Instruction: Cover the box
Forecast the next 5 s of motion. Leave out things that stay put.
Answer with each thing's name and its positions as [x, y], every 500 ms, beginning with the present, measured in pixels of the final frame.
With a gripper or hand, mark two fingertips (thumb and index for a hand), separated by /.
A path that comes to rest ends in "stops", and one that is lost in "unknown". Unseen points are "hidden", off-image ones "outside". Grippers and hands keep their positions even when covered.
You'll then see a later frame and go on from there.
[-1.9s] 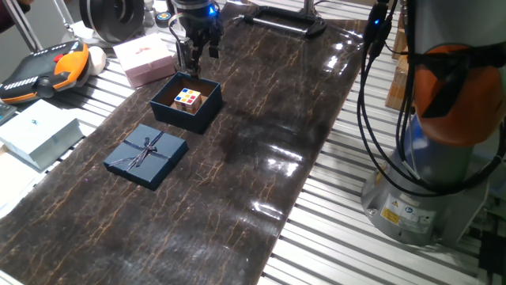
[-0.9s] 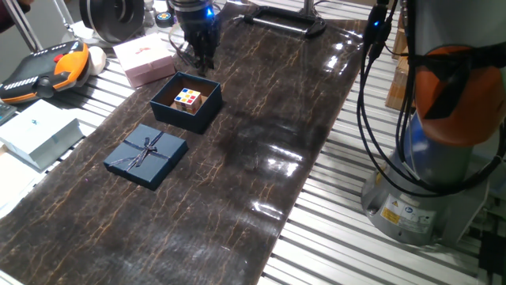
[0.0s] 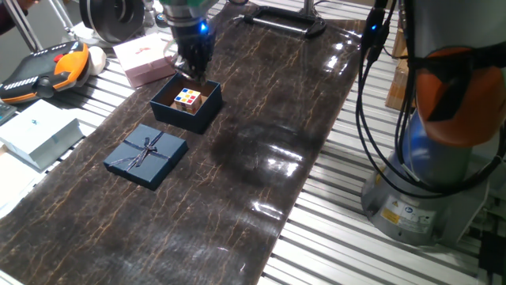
robot gripper: [200, 85]/[204, 77] [190, 105]/[195, 95] [183, 115]/[189, 105] [180, 121]/[185, 111] [179, 126]/[184, 116] [179, 128]/[184, 118] [179, 128]/[184, 118] [179, 128]/[184, 118] [171, 129]/[177, 119] [157, 137]/[164, 127] [150, 149]/[158, 138]
human hand: outside [32, 6]/[36, 2] [33, 12]/[37, 8] [31, 15]/[36, 11] [29, 17]/[34, 13] [35, 14]/[40, 10] [48, 7]/[55, 3] [51, 5]/[58, 2] [46, 5]/[51, 2] [39, 7]/[45, 3] [37, 12]/[42, 5]

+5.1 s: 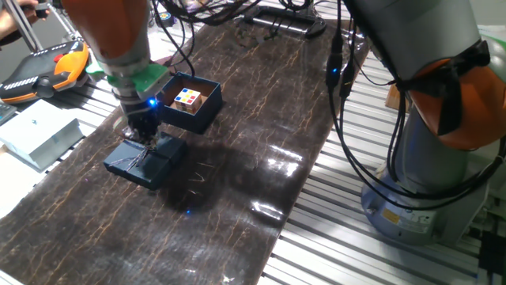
robot gripper: [149, 152]/[157, 140] [145, 154]/[156, 141] [142, 157]/[156, 142] [138, 162]/[157, 146] [138, 162]/[157, 146] [138, 162]/[157, 146] [139, 163]/[157, 147] [141, 163]/[157, 147] stops

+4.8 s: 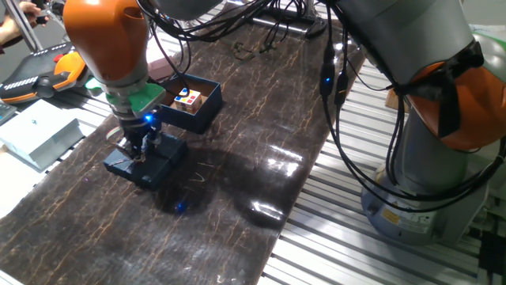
dark blue box lid with ribbon: [145, 155] [145, 155] [145, 156] [144, 158] [143, 158] [144, 158] [144, 154] [142, 143] [141, 127] [149, 111] [161, 104]
robot gripper: [142, 162]/[156, 148] [144, 160]/[154, 150] [145, 158]/[152, 151] [147, 156]/[150, 153] [147, 156]/[149, 154] [147, 153]/[149, 150] [146, 147]/[148, 145] [142, 137]/[145, 134] [141, 120]/[143, 118] [148, 103]/[150, 101] [160, 95]/[162, 93]
human hand: [35, 18]/[40, 10] [35, 18]/[40, 10] [35, 18]/[40, 10] [35, 18]/[40, 10] [35, 18]/[40, 10] [34, 16]/[39, 8] [32, 13]/[37, 6] [23, 17]/[27, 10] [16, 24]/[18, 16] [22, 11]/[27, 5] [25, 5]/[31, 1]

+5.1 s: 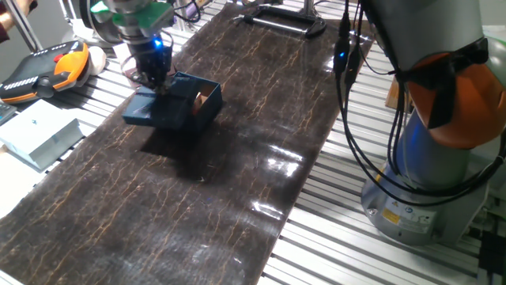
dark blue box lid with ribbon: [163, 103] [171, 98] [170, 98] [170, 98] [170, 98] [176, 90] [179, 88] stops
robot gripper: [162, 94]/[164, 92] [171, 90]/[173, 88] [171, 90]/[173, 88] [171, 90]/[173, 88] [170, 90]/[172, 88] [176, 83]/[179, 81] [181, 82]/[183, 79] [183, 80]/[186, 78] stops

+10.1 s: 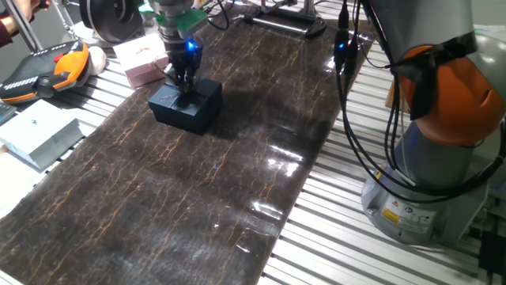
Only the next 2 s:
robot gripper: [185, 92]/[192, 85] [184, 88]/[194, 78] [187, 77]/[195, 69] [187, 74]/[193, 65] [185, 74]/[190, 65]

